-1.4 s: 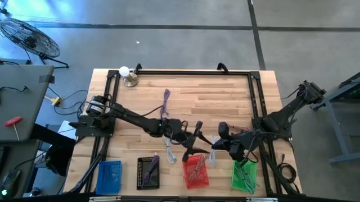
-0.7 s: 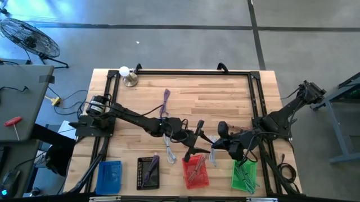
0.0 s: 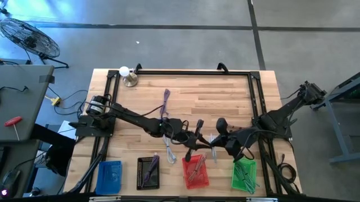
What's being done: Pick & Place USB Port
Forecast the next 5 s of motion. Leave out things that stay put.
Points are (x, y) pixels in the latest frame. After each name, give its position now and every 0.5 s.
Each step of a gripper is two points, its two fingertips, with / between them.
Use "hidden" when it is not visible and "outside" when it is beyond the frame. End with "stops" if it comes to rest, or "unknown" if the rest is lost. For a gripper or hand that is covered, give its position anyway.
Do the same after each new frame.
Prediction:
light blue USB cable: (213, 148) (194, 147) (175, 145) (158, 144) (147, 145) (135, 146) (118, 160) (107, 175) (106, 179) (107, 179) (110, 180)
robot's left gripper: (214, 146)/(214, 147) (214, 145)/(214, 145) (183, 131)/(183, 131) (162, 144)/(162, 144) (169, 142)/(169, 142) (157, 141)/(157, 141) (132, 152)/(132, 152) (114, 166)/(114, 166) (109, 172)/(109, 172) (111, 170)/(111, 170) (114, 172)/(114, 172)
robot's right gripper: (211, 144)/(211, 143) (214, 138)/(212, 134) (218, 132)/(216, 126) (218, 134)/(216, 129) (217, 135)/(216, 129) (217, 135)/(216, 130) (215, 131)/(214, 126) (213, 136)/(211, 132) (213, 138)/(211, 133) (213, 138)/(211, 133) (215, 141)/(212, 136)

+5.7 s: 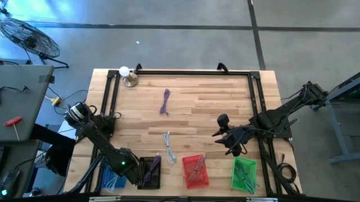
purple USB cable: (165, 102) (165, 102) (165, 102) (165, 102) (165, 102) (165, 102) (164, 101) (162, 98) (158, 125) (154, 160) (152, 168)
robot's left gripper: (117, 170)/(120, 171) (118, 171)/(122, 173) (134, 145)/(138, 147) (146, 103)/(150, 104) (165, 94)/(169, 95) (164, 100)/(168, 101) (164, 103)/(165, 103) (164, 97)/(164, 97) (164, 134)/(164, 134) (152, 168)/(152, 168) (153, 171)/(153, 171)
robot's right gripper: (214, 141)/(212, 136) (215, 142)/(213, 137) (215, 142)/(213, 137) (216, 144)/(213, 139) (217, 144)/(214, 139) (218, 145)/(215, 140) (219, 147)/(217, 142) (223, 152)/(220, 147) (223, 148)/(220, 143) (226, 154)/(222, 150) (226, 156)/(222, 151)

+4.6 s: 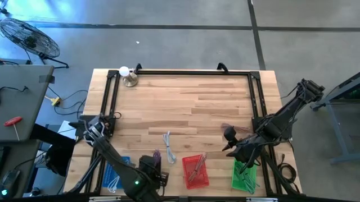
robot's left gripper: (153, 169)/(154, 170) (152, 171)/(153, 171) (151, 171)/(151, 172) (150, 171)/(155, 172) (161, 166)/(168, 170) (175, 150)/(182, 157) (177, 144)/(183, 150) (175, 139)/(182, 145) stops
robot's right gripper: (226, 155)/(222, 150) (226, 156)/(222, 151) (225, 156)/(222, 151) (222, 153)/(219, 148) (224, 120)/(224, 115) (230, 116)/(229, 111) (229, 123)/(229, 119) (224, 127)/(225, 123) (229, 124)/(231, 119) (227, 127)/(229, 123) (229, 126)/(229, 125)

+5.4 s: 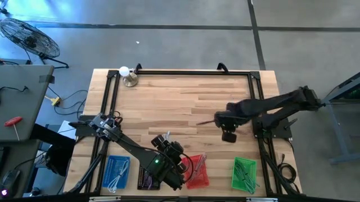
pink USB cable: (232, 130) (214, 164) (209, 167) (200, 173) (197, 174) (198, 171) (199, 169) stops
red plastic basket: (195, 172) (195, 172) (195, 172) (195, 172) (197, 172) (199, 172) (201, 173) stops
robot's left gripper: (174, 143)/(179, 149) (170, 149)/(175, 156) (172, 153)/(177, 160) (174, 153)/(179, 160) (168, 153)/(173, 160) (168, 153)/(173, 160) (168, 153)/(173, 160) (167, 155)/(172, 162) (174, 152)/(171, 158) stops
robot's right gripper: (226, 127)/(226, 125) (210, 165)/(210, 164) (209, 169)/(208, 167) (197, 178)/(196, 177) (191, 175)/(190, 174) (190, 165)/(190, 163) (192, 164)/(191, 160) (193, 169)/(192, 165) (221, 190)/(217, 186) (235, 198)/(231, 194) (240, 201)/(235, 197)

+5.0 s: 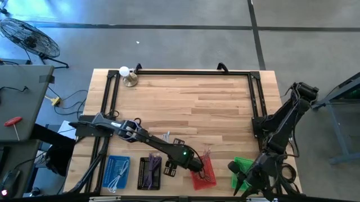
light blue USB cable: (169, 148) (169, 148) (169, 151) (170, 148) (173, 145) hidden hidden (143, 186) hidden hidden (118, 177)
robot's left gripper: (173, 153)/(171, 161) (172, 155)/(170, 161) (173, 154)/(172, 155) (178, 149)/(177, 151) (180, 143)/(180, 144) (184, 128)/(185, 130) (176, 134)/(177, 136) (156, 169)/(157, 171) (137, 183)/(139, 183) (132, 175)/(134, 176) (123, 161)/(125, 162)
robot's right gripper: (240, 201)/(235, 197) (241, 201)/(236, 198) (241, 201)/(236, 198) (241, 201)/(236, 197) (240, 201)/(236, 197) (231, 188)/(227, 185) (221, 175)/(219, 171) (217, 170)/(215, 166) (215, 169)/(212, 165) (216, 171)/(214, 169) (216, 171)/(214, 170)

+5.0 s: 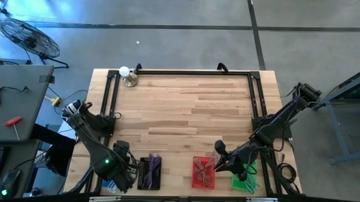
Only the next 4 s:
robot's left gripper: (123, 161)/(125, 162) (123, 161)/(125, 161) (123, 166)/(125, 167) (122, 163)/(124, 164) (119, 166)/(121, 167) (110, 166)/(120, 169) (137, 152)/(145, 157) (149, 112)/(157, 121) (146, 70)/(155, 77)
robot's right gripper: (216, 171)/(214, 170) (216, 171)/(215, 169) (217, 170)/(216, 169) (217, 170)/(216, 169) (217, 171)/(216, 170) (217, 171)/(216, 170) (217, 170)/(216, 169) (202, 133)/(202, 132) (219, 113)/(219, 112)

